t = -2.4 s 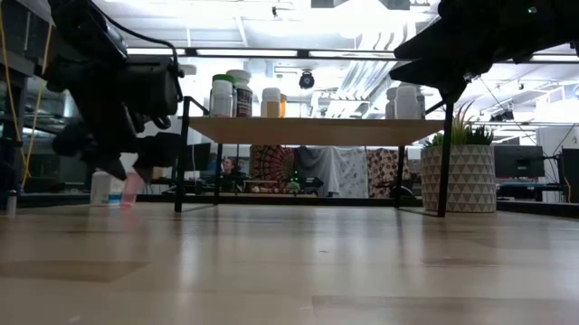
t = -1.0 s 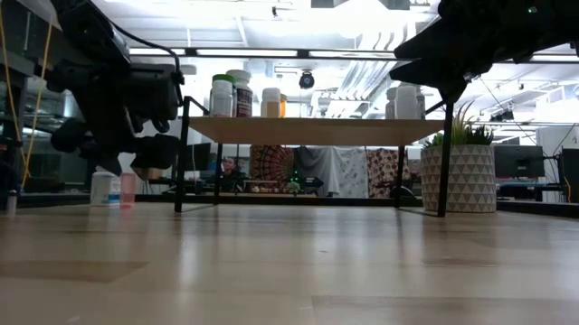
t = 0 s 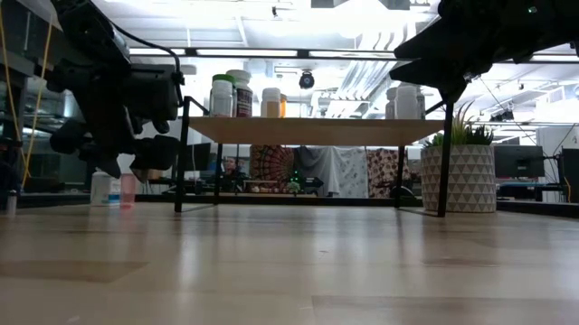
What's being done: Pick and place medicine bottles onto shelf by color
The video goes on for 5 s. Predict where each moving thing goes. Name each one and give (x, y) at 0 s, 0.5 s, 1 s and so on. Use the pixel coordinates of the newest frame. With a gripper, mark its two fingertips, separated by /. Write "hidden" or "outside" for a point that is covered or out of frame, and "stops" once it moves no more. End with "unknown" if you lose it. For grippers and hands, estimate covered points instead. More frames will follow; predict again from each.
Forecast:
pink medicine bottle: (128, 187) (128, 187) (128, 187) (128, 187) (128, 187) (130, 185) (131, 178) (134, 146) (157, 83) (192, 33) (243, 49)
robot's left gripper: (121, 176)/(144, 180) (121, 176)/(143, 180) (126, 176)/(140, 179) (126, 176)/(139, 178) (126, 176)/(139, 178) (126, 176)/(139, 178) (133, 168)/(146, 170) (130, 141)/(143, 141) (156, 78)/(164, 73) (189, 23)/(195, 12) (252, 40)/(259, 36)

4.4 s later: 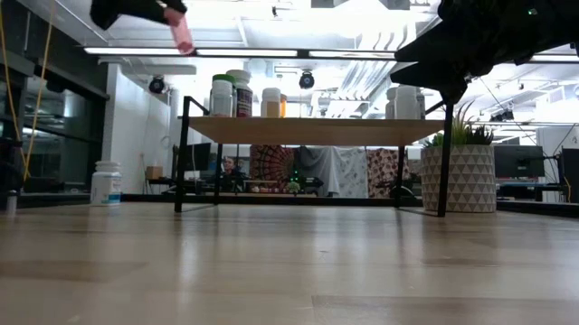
pink medicine bottle: (180, 31) (242, 42) (248, 76) (251, 97) (246, 97) stops
robot's left gripper: (180, 26)/(186, 16) (242, 33)/(250, 27) (257, 76)/(265, 76) (250, 93)/(260, 95) (243, 96)/(254, 97) (241, 96)/(260, 99) (245, 84)/(265, 85) (240, 49)/(258, 45) (166, 30)/(181, 27) (111, 115)/(132, 121) (118, 150)/(140, 155)

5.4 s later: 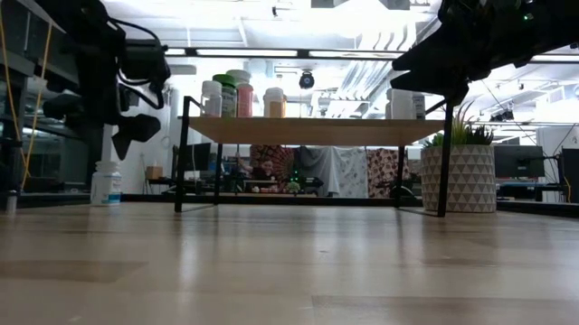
white bottle with blue label: (106, 183) (102, 184) (103, 184) (103, 181) (114, 156) (160, 86) (206, 15) (288, 16) (311, 82) (314, 96) (312, 98)
robot's left gripper: (99, 151)/(122, 157) (94, 158)/(117, 165) (95, 179)/(117, 187) (99, 182)/(116, 188) (105, 155)/(119, 159) (104, 100)/(111, 89) (192, 4)/outside (298, 12)/(305, 2) (317, 89)/(323, 89) (315, 104)/(321, 106) (311, 106)/(320, 108)

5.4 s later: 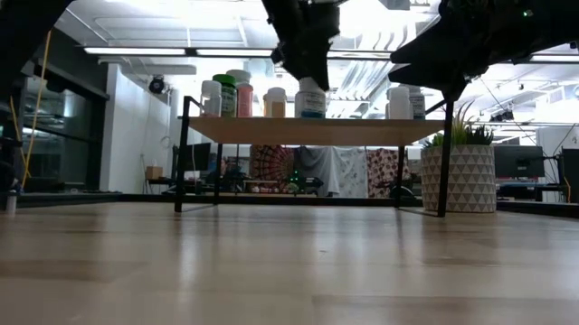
robot's left gripper: (313, 93)/(325, 93) (314, 50)/(329, 42) (267, 38)/(278, 23) outside (186, 23)/(183, 12) (170, 48)/(170, 48) (148, 50)/(148, 50) (150, 61)/(150, 61) (145, 64)/(145, 64) (147, 69)/(146, 69) (147, 69)/(146, 69)
robot's right gripper: (390, 62)/(389, 78) (391, 63)/(389, 79) (394, 61)/(390, 78) (392, 60)/(389, 77) (390, 60)/(388, 76) (391, 66)/(390, 82) (391, 65)/(390, 82) (391, 63)/(390, 81) (391, 63)/(390, 81) (391, 56)/(390, 75) (418, 42)/(417, 56)

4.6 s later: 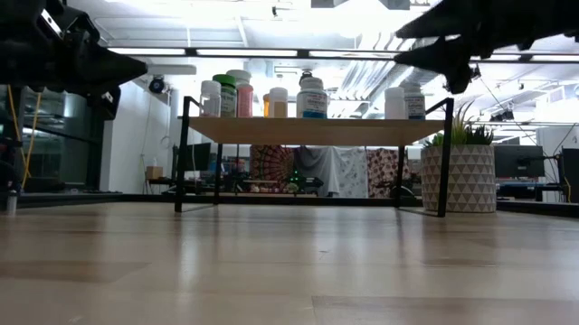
robot's right gripper: (394, 43)/(392, 64) (422, 47)/(422, 55) (425, 58)/(424, 58) (443, 58)/(443, 58) (448, 71)/(448, 71) (456, 91)/(456, 91) stops

